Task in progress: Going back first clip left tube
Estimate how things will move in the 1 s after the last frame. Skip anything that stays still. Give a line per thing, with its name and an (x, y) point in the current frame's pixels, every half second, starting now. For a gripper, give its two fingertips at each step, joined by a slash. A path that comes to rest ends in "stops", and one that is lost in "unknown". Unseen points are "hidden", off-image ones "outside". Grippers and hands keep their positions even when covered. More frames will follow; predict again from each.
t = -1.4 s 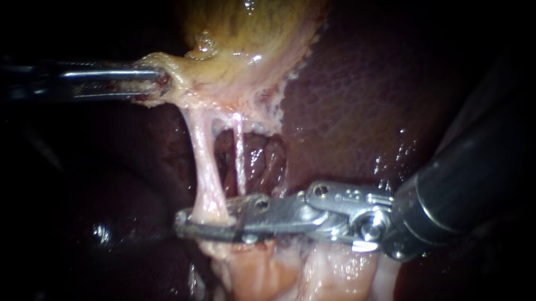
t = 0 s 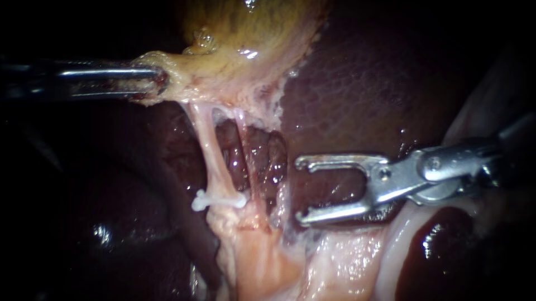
yellow gallbladder with attached tubes: (240, 66) (247, 68) (254, 71)
white surgical clip: (218, 200) (223, 204) (228, 208)
left gripper: (164, 73)/(162, 90) (179, 80)/(176, 97) (202, 86)/(198, 103)
right gripper: (297, 162)/(298, 218) (319, 154)/(320, 209) (328, 151)/(330, 204)

